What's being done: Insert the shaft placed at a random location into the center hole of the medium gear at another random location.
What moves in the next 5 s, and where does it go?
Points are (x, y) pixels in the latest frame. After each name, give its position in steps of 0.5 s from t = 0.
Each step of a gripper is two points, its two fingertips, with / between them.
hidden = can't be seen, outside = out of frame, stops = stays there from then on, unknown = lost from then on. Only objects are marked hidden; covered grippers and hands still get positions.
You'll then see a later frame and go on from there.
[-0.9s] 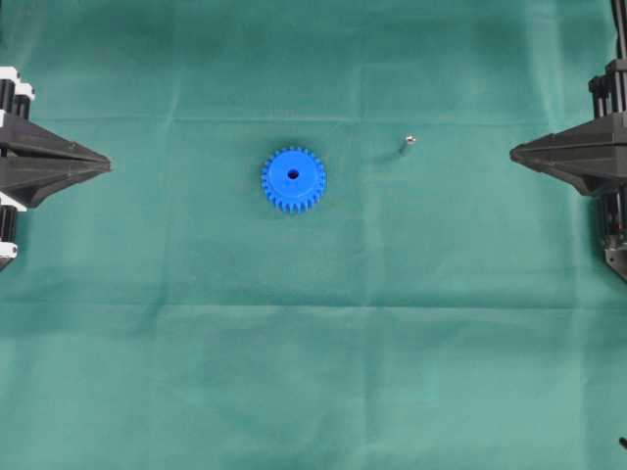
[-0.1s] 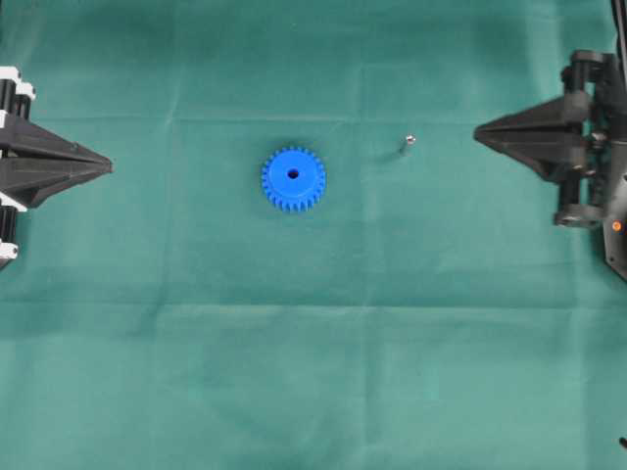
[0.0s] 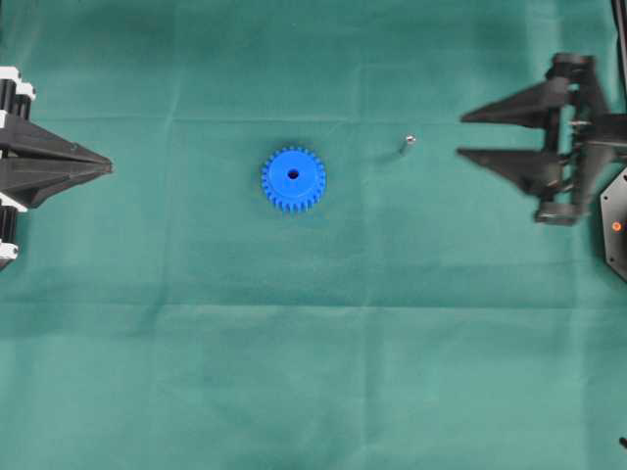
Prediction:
small metal shaft: (408, 145) (408, 145) (408, 145) (408, 145) (405, 146) (403, 143) (405, 128) (391, 129) (329, 146) (291, 156) (293, 163)
robot's right gripper: (449, 156)/(454, 108) (405, 165)/(417, 110) (397, 170)/(410, 120) (397, 166)/(410, 119) (398, 146)/(400, 139) (395, 140)/(397, 132) (399, 126)/(401, 118) (382, 128)/(384, 119) (309, 146)/(311, 137) (282, 154)/(283, 145) (284, 164)/(285, 155)

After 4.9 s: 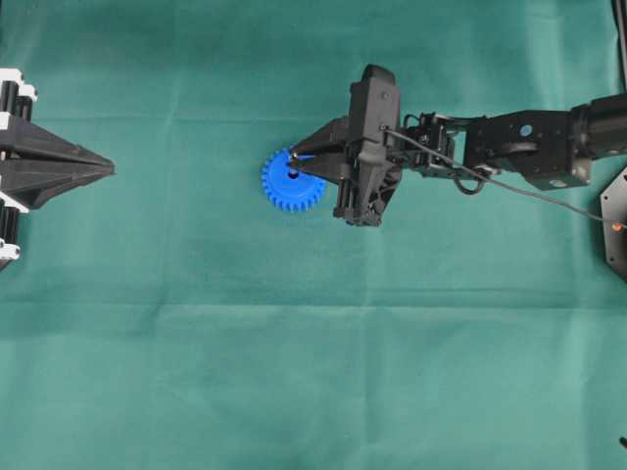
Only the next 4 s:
robot's right gripper: (283, 161)/(284, 152) (283, 165)/(284, 156) (284, 173)/(285, 164) (283, 174)/(284, 165) (281, 189)/(287, 150) (280, 194)/(287, 143) (281, 177)/(289, 121) (320, 177)/(328, 119) (376, 177)/(383, 117)

